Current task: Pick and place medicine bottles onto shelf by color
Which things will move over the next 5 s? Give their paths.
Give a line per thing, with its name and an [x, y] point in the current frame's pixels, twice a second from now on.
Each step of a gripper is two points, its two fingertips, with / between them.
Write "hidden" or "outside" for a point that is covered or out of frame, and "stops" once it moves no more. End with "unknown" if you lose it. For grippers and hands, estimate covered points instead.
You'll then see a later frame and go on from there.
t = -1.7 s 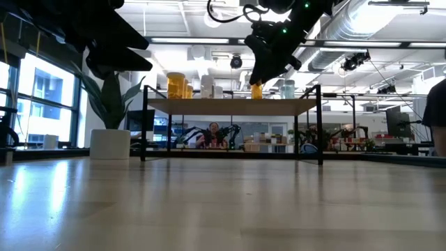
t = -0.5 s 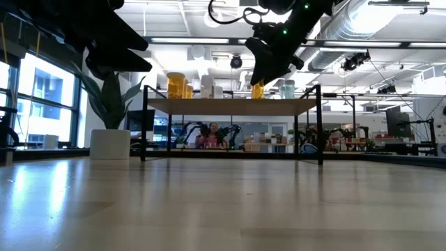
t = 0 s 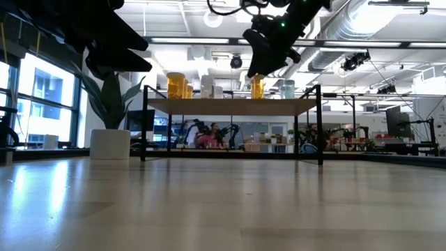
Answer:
robot's left gripper: [151, 68]/[147, 49] [151, 68]/[147, 50] [152, 67]/[147, 49] [154, 62]/[149, 44] [158, 53]/[154, 32] [158, 53]/[155, 31] [158, 55]/[157, 32] stops
robot's right gripper: [249, 77]/[256, 78] [253, 66]/[260, 69] [279, 55]/[284, 59] [333, 63]/[337, 69] [418, 76]/[430, 87] outside outside outside outside outside outside

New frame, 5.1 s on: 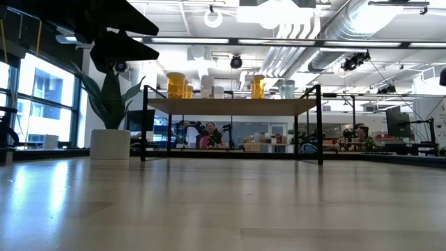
pale blue pill bottle with white cap: hidden [408, 108] [364, 96] [291, 76] [217, 56] [217, 51] [217, 49] [217, 49] [217, 50] [217, 50] [220, 54]
robot's left gripper: [159, 55]/[158, 34] [159, 52]/[155, 35] [157, 45]/[141, 31] [164, 35]/[144, 35] [202, 18]/[190, 45] [227, 39]/[218, 77] [229, 40]/[221, 72] [226, 46]/[221, 67] [226, 47]/[222, 63] [222, 48]/[219, 63] [223, 51]/[223, 62]
robot's right gripper: outside outside [289, 66]/[289, 81] [218, 36]/[222, 51] [207, 48]/[212, 62] [207, 45]/[213, 59] [207, 44]/[213, 58] [209, 41]/[215, 55] [210, 40]/[216, 54] [209, 34]/[214, 49] [207, 8]/[209, 23]

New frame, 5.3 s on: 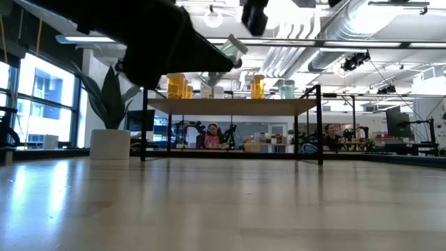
pale blue pill bottle with white cap: [223, 61] [249, 77] [255, 72] [259, 66] [263, 59] [266, 54] [263, 58] [260, 61] [262, 62] [269, 60] [282, 31]
robot's left gripper: [227, 61]/[231, 66] [250, 78]/[256, 78] [257, 72]/[263, 70] [257, 72]/[263, 71] [258, 66]/[265, 64] [265, 53]/[272, 51] [258, 60]/[266, 59] [259, 60]/[266, 59] [261, 60]/[269, 59] [252, 60]/[266, 60] [250, 52]/[256, 42]
robot's right gripper: outside outside outside/[265, 10] [262, 32]/[263, 48] [260, 42]/[261, 57] [258, 42]/[260, 58] [260, 47]/[262, 60] [259, 49]/[261, 58] [260, 49]/[262, 58] [268, 48]/[269, 56] [282, 22]/[284, 30]

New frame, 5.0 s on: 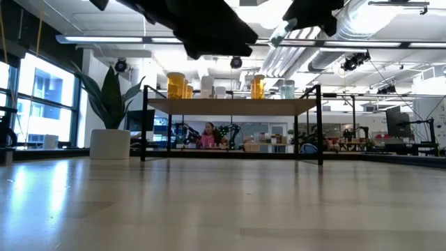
pale blue pill bottle with white cap: [282, 31] [295, 14] [295, 42] [295, 70] [295, 79] [294, 84] stops
robot's left gripper: [250, 52]/[256, 42] [251, 24]/outside [222, 44]/[211, 15] [209, 7]/outside [209, 6]/outside [209, 7]/outside [209, 8]/outside [209, 8]/outside [209, 47]/[201, 27] [203, 56]/[195, 35] [196, 51]/[185, 28]
robot's right gripper: [282, 22]/[284, 30] [293, 8]/[296, 13] [299, 39]/[303, 43] [293, 68]/[297, 71] [292, 78]/[296, 81] [289, 82]/[294, 85] [289, 83]/[296, 87] [291, 68]/[298, 73] [270, 32]/[276, 40] [254, 49]/[262, 55] [256, 69]/[264, 73]

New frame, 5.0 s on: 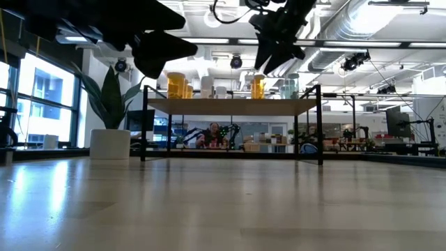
amber pill bottle with white cap: [257, 88] [257, 88] [258, 96] [258, 96] [259, 96] [259, 96] [259, 96] [260, 96] [256, 86] [250, 73] hidden
robot's left gripper: [196, 51]/[185, 28] [196, 51]/[185, 29] [195, 54]/[184, 32] [201, 64]/[197, 53] [206, 85]/[205, 77] [205, 87]/[204, 79] [204, 89]/[203, 81] [204, 90]/[203, 82] [204, 90]/[202, 82] [206, 86]/[206, 78] [218, 28]/[222, 15]
robot's right gripper: [256, 69]/[264, 73] [257, 74]/[265, 79] [256, 76]/[264, 80] [248, 49]/[249, 52] [251, 67]/[247, 65] [256, 89]/[251, 86] [257, 93]/[252, 91] [257, 99]/[252, 96] [257, 98]/[253, 96] [236, 57]/[234, 58] outside

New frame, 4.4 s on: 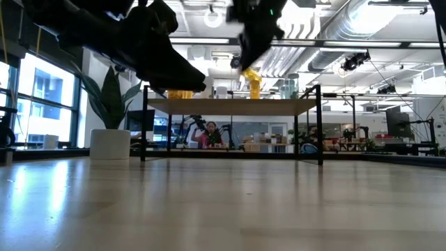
amber pill bottle with white cap: [250, 73] hidden hidden hidden hidden hidden [218, 24] [217, 29] [219, 21] stops
robot's left gripper: [204, 89]/[204, 81] [216, 43]/[221, 32] outside outside outside outside [222, 53]/[225, 47] [220, 59]/[222, 54] [223, 50]/[226, 44] stops
robot's right gripper: [245, 75]/[242, 75] outside outside outside outside outside outside/[218, 2] [226, 5]/[215, 20] [221, 9]/[211, 24] [219, 12]/[213, 22] [220, 11]/[214, 20]

